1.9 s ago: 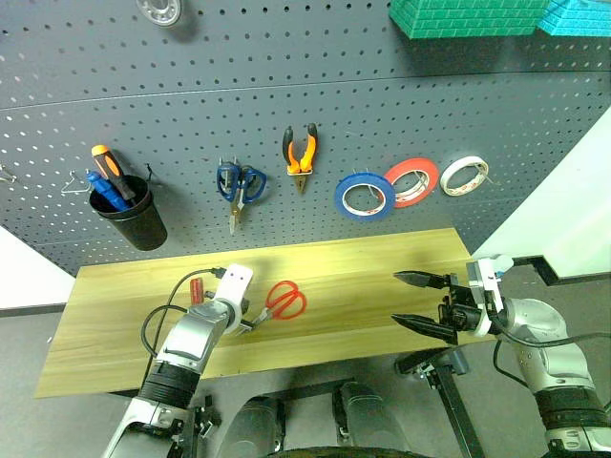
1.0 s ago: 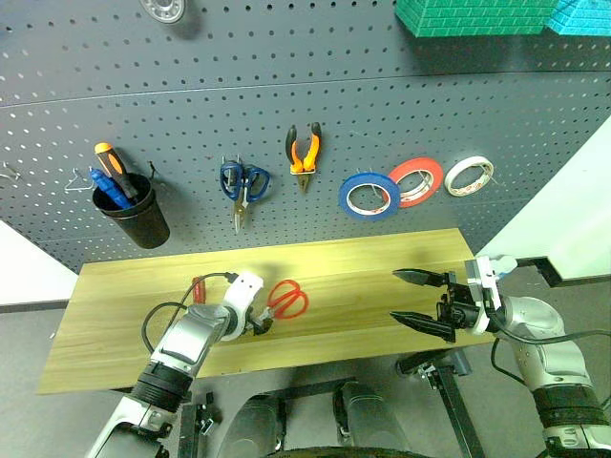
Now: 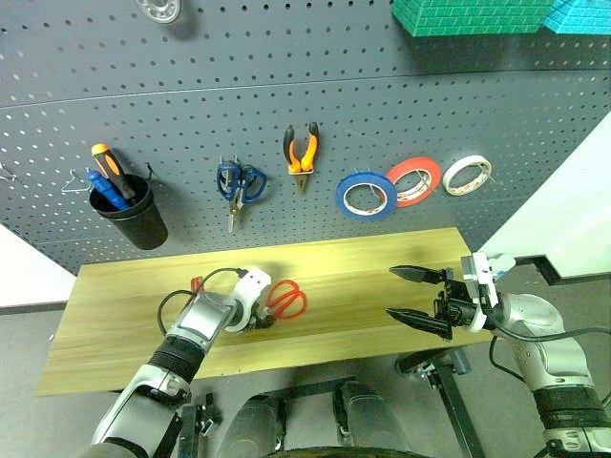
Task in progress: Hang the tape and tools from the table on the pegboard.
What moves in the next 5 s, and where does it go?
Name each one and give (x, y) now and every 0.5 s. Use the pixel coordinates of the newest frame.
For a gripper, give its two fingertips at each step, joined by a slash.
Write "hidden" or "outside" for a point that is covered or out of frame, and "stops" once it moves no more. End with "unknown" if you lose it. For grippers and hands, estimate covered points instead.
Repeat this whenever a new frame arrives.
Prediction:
red-handled scissors: (276, 307) (276, 306) (274, 297) (266, 287) (264, 279) (246, 247) (236, 224) (223, 221) (230, 218) (240, 213) (242, 211)
red-handled screwdriver: (199, 306) (199, 306) (199, 305) (199, 305) (200, 306) (201, 308) (202, 316) stops
left gripper: (260, 313)/(273, 322) (262, 312)/(268, 317) (260, 304)/(267, 308) (253, 294)/(259, 299) (248, 284)/(254, 289) (230, 254)/(235, 260) (218, 231)/(223, 238) (205, 232)/(212, 238) (213, 230)/(220, 235) (220, 226)/(232, 233) (214, 229)/(242, 240)
right gripper: (389, 269)/(386, 309) (390, 268)/(387, 308) (391, 271)/(389, 311) (396, 281)/(396, 326) (399, 282)/(399, 326) (416, 253)/(412, 291) (427, 246)/(422, 278) (432, 244)/(429, 275) (431, 248)/(427, 278) (430, 250)/(427, 281) (429, 251)/(427, 284)

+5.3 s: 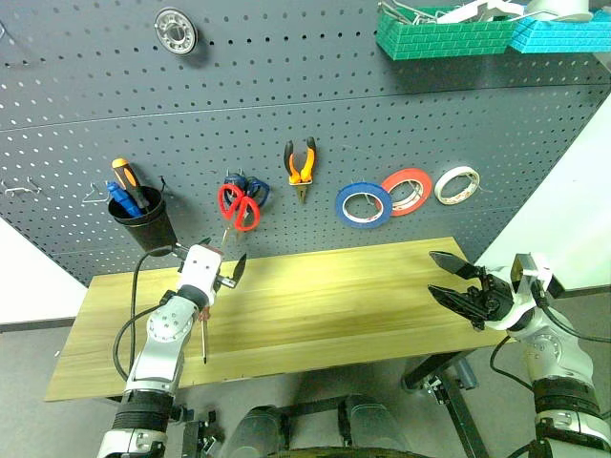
red-handled scissors: (237, 213) (244, 210) (249, 201) (243, 188) (238, 179) (242, 175) (242, 172) (245, 173) (249, 190) (252, 203) (252, 208)
red-handled screwdriver: (204, 320) (204, 320) (203, 308) (200, 296) (200, 290) (194, 289) (190, 288) (199, 296) (197, 274) (192, 252) (175, 219)
left gripper: (209, 239)/(246, 254) (199, 272)/(244, 282) (164, 283)/(212, 285) (162, 291)/(208, 293) (164, 282)/(204, 282) (175, 283)/(199, 283) (186, 283)/(196, 284) (194, 290)/(205, 291) (193, 268)/(205, 271) (187, 248)/(201, 251) (169, 218)/(185, 221)
right gripper: (429, 252)/(427, 286) (407, 262)/(409, 301) (404, 274)/(408, 315) (407, 295)/(414, 341) (416, 304)/(423, 356) (416, 301)/(422, 353) (415, 296)/(420, 348) (412, 281)/(417, 328) (409, 266)/(411, 307) (408, 254)/(408, 290) (411, 246)/(409, 278)

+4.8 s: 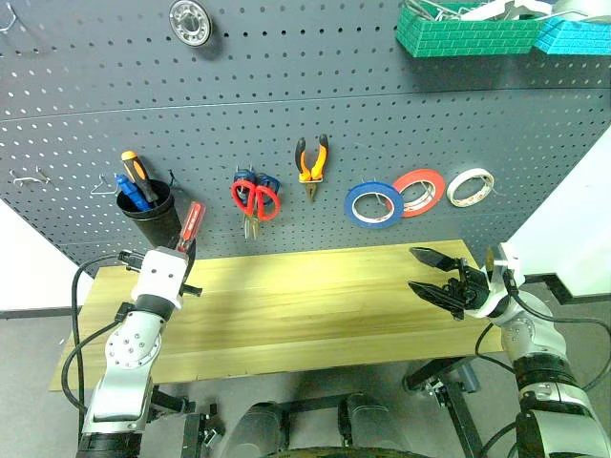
red-handled screwdriver: (186, 239) (159, 188) (132, 142) (120, 123) (139, 144) (155, 191) (164, 192) stops
left gripper: (180, 239)/(195, 240) (151, 188)/(170, 193) (120, 144)/(143, 150) (110, 125)/(132, 131) (128, 142)/(150, 145) (129, 171)/(166, 176) (132, 156)/(187, 167) (212, 187)/(255, 207) (248, 248)/(280, 266) (213, 284)/(248, 290) (182, 299)/(221, 301)
right gripper: (410, 249)/(408, 282) (413, 242)/(410, 272) (414, 237)/(414, 265) (415, 237)/(418, 265) (419, 237)/(422, 265) (420, 240)/(422, 268) (419, 237)/(421, 266) (393, 240)/(390, 269) (370, 253)/(357, 275) (401, 272)/(371, 280) (440, 284)/(401, 287)

